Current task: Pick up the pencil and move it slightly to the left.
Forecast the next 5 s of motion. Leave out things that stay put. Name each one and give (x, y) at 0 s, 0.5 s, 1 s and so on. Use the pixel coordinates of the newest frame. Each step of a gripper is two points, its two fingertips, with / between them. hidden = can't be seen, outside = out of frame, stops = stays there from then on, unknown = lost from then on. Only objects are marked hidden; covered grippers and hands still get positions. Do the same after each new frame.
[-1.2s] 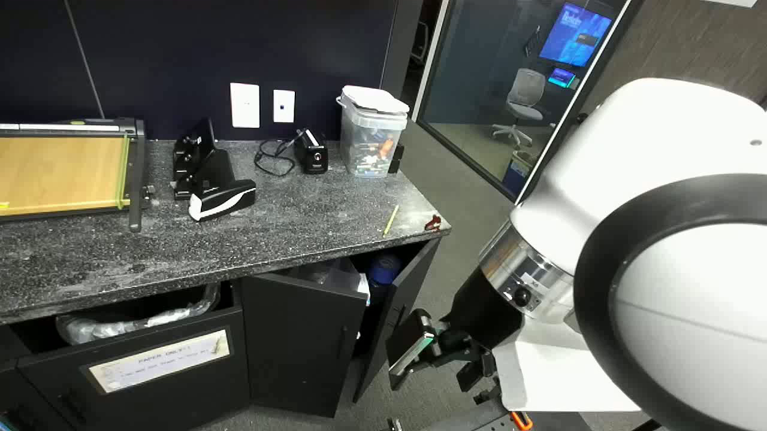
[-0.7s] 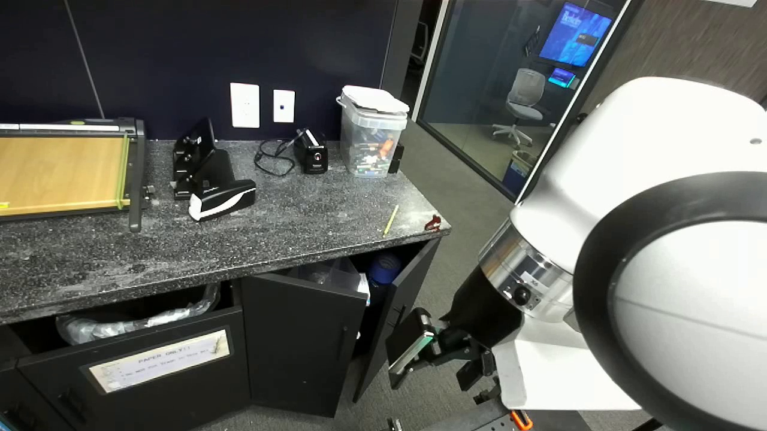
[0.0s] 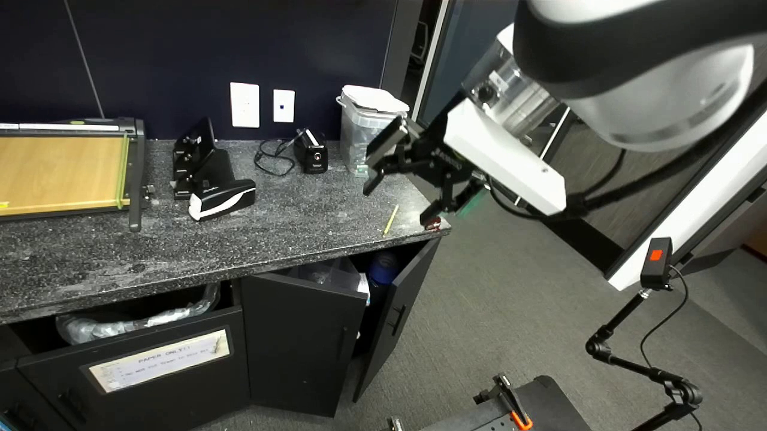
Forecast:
yellow pencil: (391, 220) (391, 220) (391, 220) (391, 220) (391, 220) (391, 220) (391, 220) (386, 219) (364, 205) (339, 211) (325, 217)
gripper: (423, 221)/(371, 195) (429, 146)/(390, 119) (441, 151)/(410, 132) (437, 185)/(410, 170) (423, 211)/(398, 197) (406, 226)/(382, 214) (396, 227)/(380, 218) (388, 225)/(385, 223) (368, 213)/(364, 211) (331, 214)/(327, 212) (328, 220)/(324, 219)

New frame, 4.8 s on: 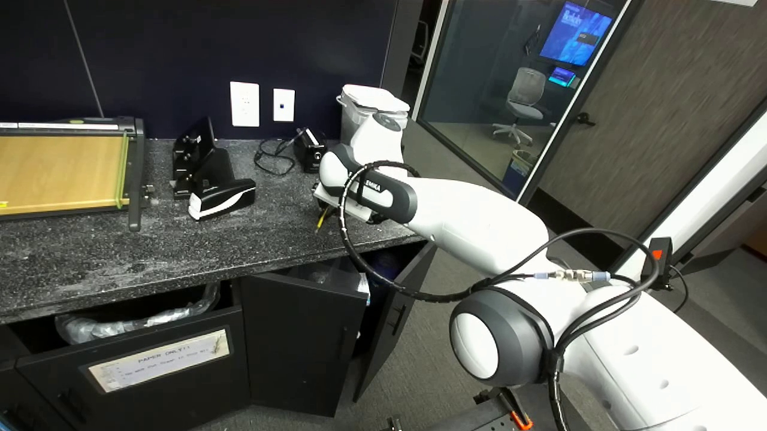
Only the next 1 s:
gripper: (328, 218)/(324, 216) (330, 222)/(323, 218) (333, 217)/(311, 203)

